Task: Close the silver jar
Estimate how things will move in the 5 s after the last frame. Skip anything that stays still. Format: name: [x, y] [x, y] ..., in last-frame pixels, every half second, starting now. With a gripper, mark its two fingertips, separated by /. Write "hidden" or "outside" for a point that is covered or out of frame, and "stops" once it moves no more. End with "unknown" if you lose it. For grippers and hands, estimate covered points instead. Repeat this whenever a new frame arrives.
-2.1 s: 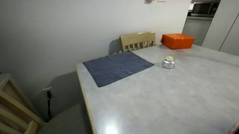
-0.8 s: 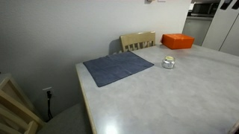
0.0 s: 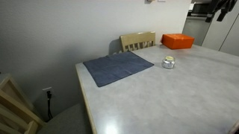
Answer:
gripper: [218, 21]/[208, 22] [210, 23]/[203, 22] [191, 34]/[184, 34] [184, 39]/[175, 39] [180, 42]/[169, 41] [181, 44]/[170, 43] [177, 51]/[166, 51] [177, 51]/[166, 51] [175, 55]/[164, 55] [176, 58]/[165, 57] [177, 59]/[165, 58]

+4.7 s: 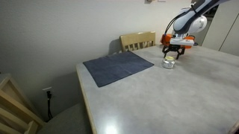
silver jar lid: [170, 59] [170, 59] [170, 59] [170, 59] [170, 59] [170, 56] [171, 51] [170, 50] [171, 53] [171, 57] [171, 58]
gripper: [177, 59]/[165, 58] [176, 59]/[165, 58] [176, 59]/[165, 58] [176, 60]/[164, 59] [175, 60]/[167, 59] [174, 59]/[165, 59] [175, 52]/[166, 52] [175, 49]/[165, 49] [176, 55]/[166, 56] [176, 56]/[167, 58] [175, 57]/[167, 58]

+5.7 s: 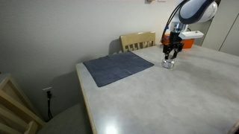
silver jar lid: [170, 59] [168, 59] [169, 59] [169, 59] [169, 59] [169, 59] [169, 59] [169, 59] [171, 55] [175, 48] [176, 48]
gripper: [174, 58]/[167, 59] [172, 58]/[166, 60] [174, 58]/[166, 60] [176, 57]/[165, 59] [175, 56]/[165, 58] [175, 57]/[164, 59] [173, 59]/[165, 60] [173, 59]/[166, 60] [174, 55]/[167, 57] [179, 48]/[171, 48] [180, 48]/[172, 47]

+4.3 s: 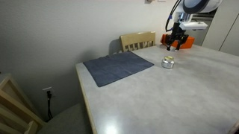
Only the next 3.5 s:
silver jar lid: [173, 50] [177, 46] [174, 51] [171, 56] [170, 58] stops
gripper: [177, 50]/[169, 50] [181, 46]/[173, 46] [177, 52]/[170, 52] [174, 57]/[166, 57] [174, 59]/[166, 59] [174, 59]/[166, 59] [176, 59]/[165, 59] [175, 55]/[164, 54]

